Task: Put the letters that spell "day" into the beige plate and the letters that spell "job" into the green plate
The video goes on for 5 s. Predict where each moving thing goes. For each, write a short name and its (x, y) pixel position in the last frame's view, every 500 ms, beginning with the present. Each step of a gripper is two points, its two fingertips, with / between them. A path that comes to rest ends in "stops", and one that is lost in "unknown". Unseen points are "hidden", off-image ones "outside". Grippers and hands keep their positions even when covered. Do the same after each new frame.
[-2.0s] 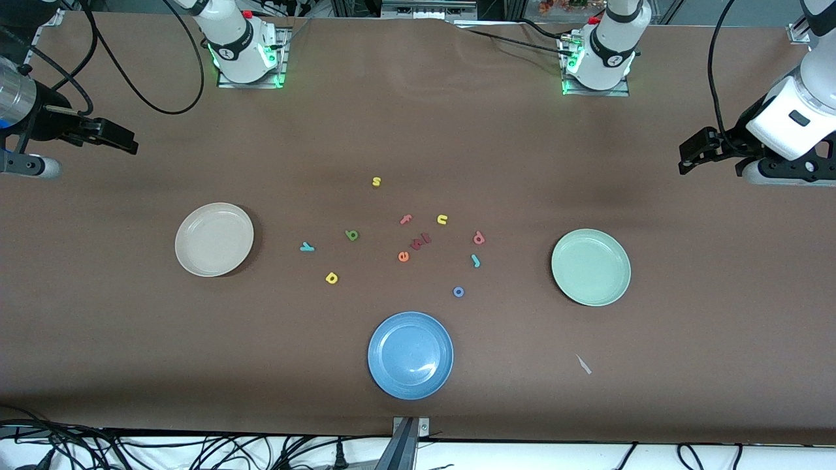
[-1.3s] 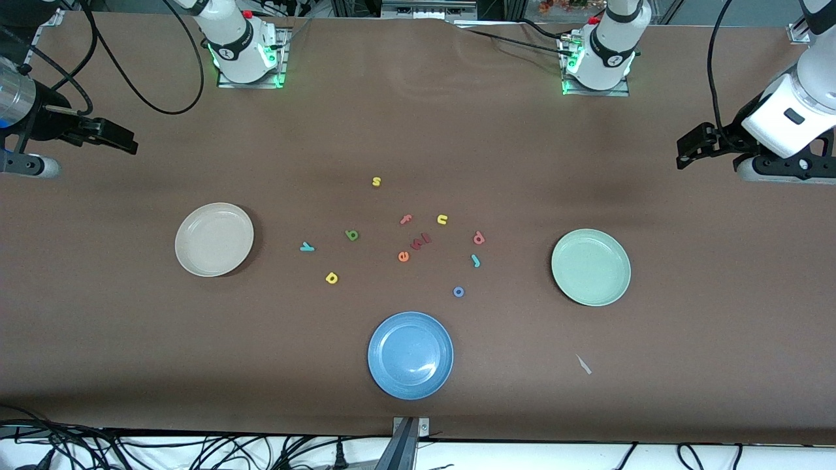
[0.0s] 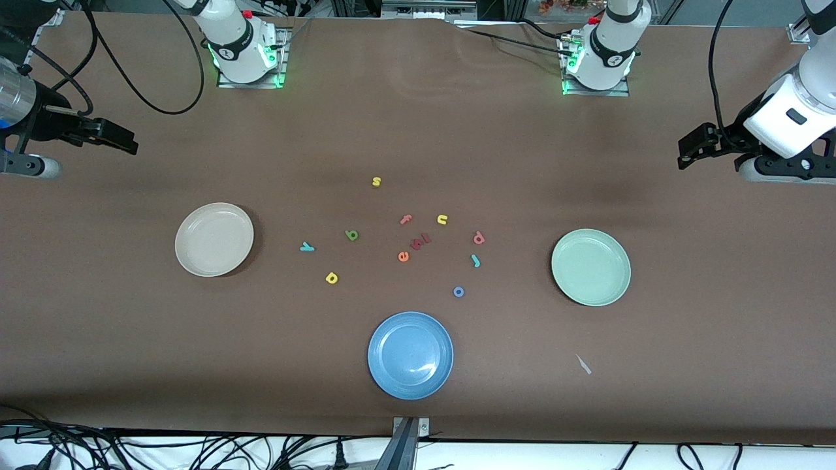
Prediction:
robot's left gripper: (681, 164)/(734, 165) (681, 164)/(734, 165) (681, 163)/(733, 165) (681, 164)/(734, 165) (681, 164)/(734, 165) (682, 164)/(735, 165) (685, 164)/(738, 165) (685, 164)/(738, 165) (685, 164)/(738, 165) (680, 164)/(732, 166) (652, 170)/(702, 174)
robot's right gripper: (85, 142)/(134, 150) (85, 143)/(134, 150) (87, 143)/(136, 150) (91, 144)/(139, 151) (92, 145)/(140, 151) (92, 145)/(140, 152) (92, 146)/(141, 152) (92, 146)/(140, 152) (93, 146)/(141, 153) (94, 148)/(143, 154) (139, 170)/(184, 172)

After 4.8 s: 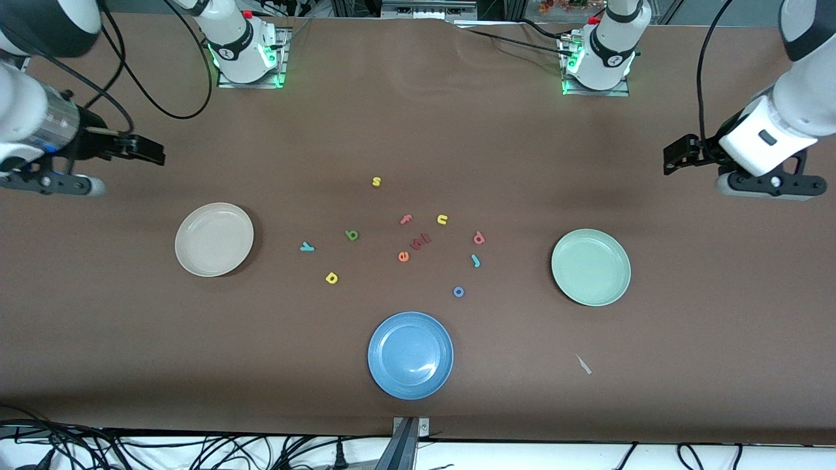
robot's left gripper: (665, 169)/(716, 172) (624, 174)/(672, 177) (570, 196)/(614, 191) (513, 213)/(552, 200) (493, 248)/(525, 231) (472, 250)/(501, 234) (468, 239)/(488, 229) (471, 239)/(486, 231) (474, 238)/(482, 234) (488, 236)/(496, 232) (539, 241)/(547, 237)
robot's right gripper: (115, 157)/(163, 161) (189, 201)/(228, 203) (252, 237)/(290, 234) (280, 254)/(314, 240) (286, 259)/(312, 235) (289, 267)/(308, 238) (292, 263)/(307, 237) (296, 261)/(307, 240) (299, 259)/(307, 244) (301, 256)/(306, 248) (288, 259)/(293, 251)

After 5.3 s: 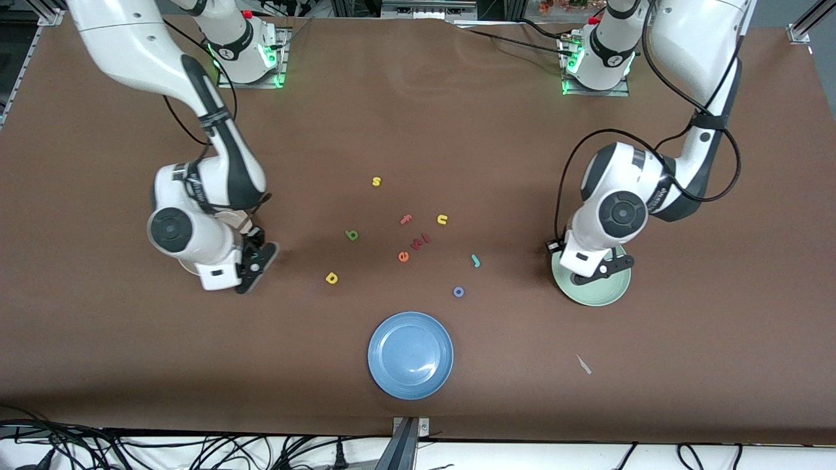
robot's left gripper: (562, 243)/(571, 239) (570, 245)/(579, 243) (562, 250)/(571, 248) (558, 252)/(579, 249) (556, 253)/(593, 248) (521, 251)/(557, 243) (485, 259)/(515, 248) (470, 259)/(488, 252) (465, 256)/(482, 249) (471, 256)/(480, 252) (474, 256)/(476, 255)
robot's right gripper: (251, 260)/(257, 253) (206, 245)/(216, 237) (225, 245)/(258, 233) (268, 248)/(303, 248) (308, 261)/(342, 267) (311, 271)/(345, 276) (318, 270)/(349, 273) (318, 275)/(343, 277) (325, 277)/(336, 278) (325, 278)/(336, 278) (289, 274)/(300, 275)

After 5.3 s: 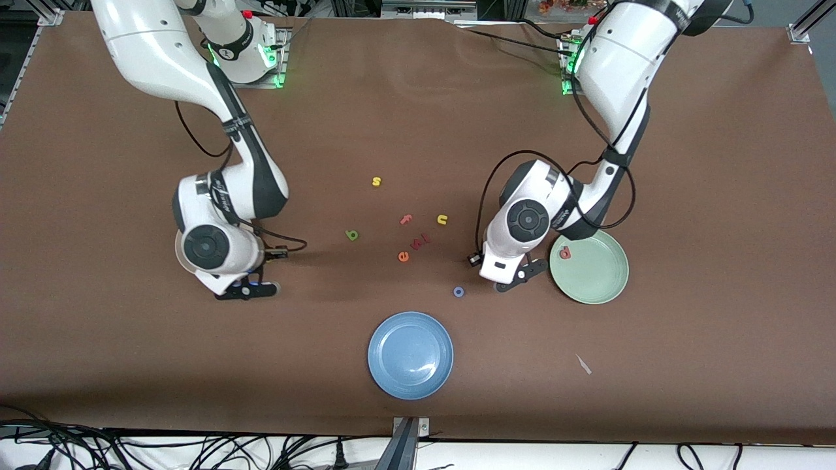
robot's left gripper: (485, 254)/(487, 253) (540, 258)/(543, 257) (580, 253)/(582, 252) (594, 247)/(596, 246) (587, 242)/(591, 241) (578, 248)/(606, 239) (558, 254)/(595, 246) (512, 258)/(549, 256) (478, 279)/(513, 279) (463, 287)/(497, 299) (446, 286)/(475, 304)
robot's right gripper: (261, 256)/(273, 256) (210, 228)/(221, 226) (224, 226)/(258, 223) (283, 231)/(317, 226) (326, 235)/(359, 229) (334, 239)/(364, 233) (338, 240)/(362, 235) (343, 239)/(360, 235) (351, 235)/(361, 233) (331, 238)/(340, 236) (244, 245)/(255, 243)

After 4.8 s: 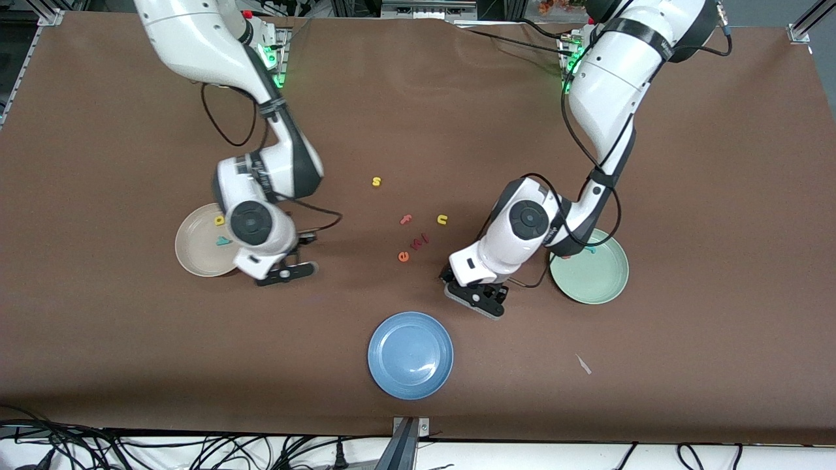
robot's left gripper: (449, 287)/(480, 303) (449, 287)/(476, 304) (446, 281)/(472, 299) (450, 279)/(470, 295) (451, 279)/(470, 294) (455, 284)/(464, 292) (456, 287)/(463, 293) (490, 292)/(498, 298) (532, 283)/(540, 288) (583, 274)/(592, 279) (583, 261)/(591, 266)
robot's right gripper: (287, 246)/(297, 244) (225, 240)/(236, 238) (214, 243)/(243, 243) (211, 238)/(247, 245) (215, 233)/(252, 242) (152, 210)/(194, 217) (100, 162)/(147, 168) (79, 144)/(128, 150) (83, 145)/(131, 151) stops

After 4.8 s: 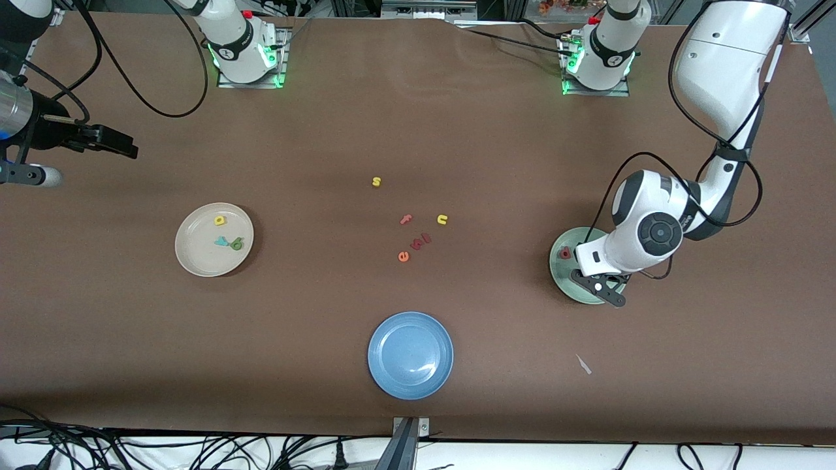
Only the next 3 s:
robot's left gripper: (586, 265)/(594, 270) (582, 260)/(592, 266) (577, 257)/(608, 275) (597, 247)/(636, 263) (627, 221)/(674, 234) (639, 188)/(688, 200) (670, 173)/(721, 182)

